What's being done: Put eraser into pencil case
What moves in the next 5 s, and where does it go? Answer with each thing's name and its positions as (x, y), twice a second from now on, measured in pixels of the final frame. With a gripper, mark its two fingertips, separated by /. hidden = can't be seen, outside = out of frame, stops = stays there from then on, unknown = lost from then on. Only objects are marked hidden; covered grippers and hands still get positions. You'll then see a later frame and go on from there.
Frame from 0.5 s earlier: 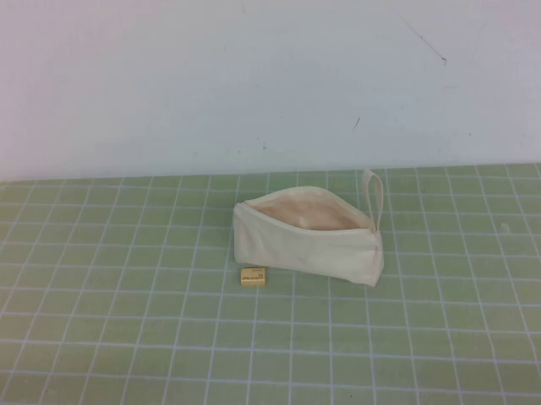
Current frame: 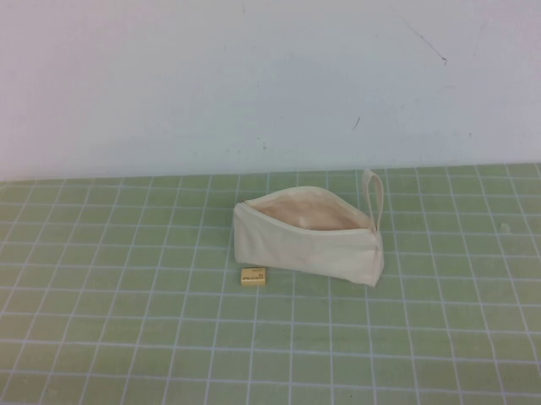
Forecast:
small yellow eraser: (253, 277) (253, 277) (253, 277) (253, 277) (253, 277) (253, 277) (253, 277) hidden hidden (249, 278) (238, 262)
robot's left gripper: outside outside outside outside outside (186, 271)/(186, 271) (251, 278)/(251, 278) (246, 271)/(283, 279) (252, 271)/(282, 275) (253, 273)/(273, 276) (234, 202)/(258, 207)

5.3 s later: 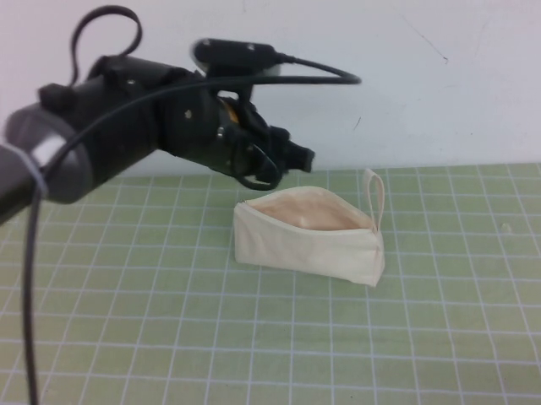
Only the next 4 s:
robot's left gripper: (268, 154)/(292, 157) (270, 137)/(312, 149) outside (18, 125)/(18, 125) (84, 375)/(84, 375) (24, 381)/(24, 381) outside stops

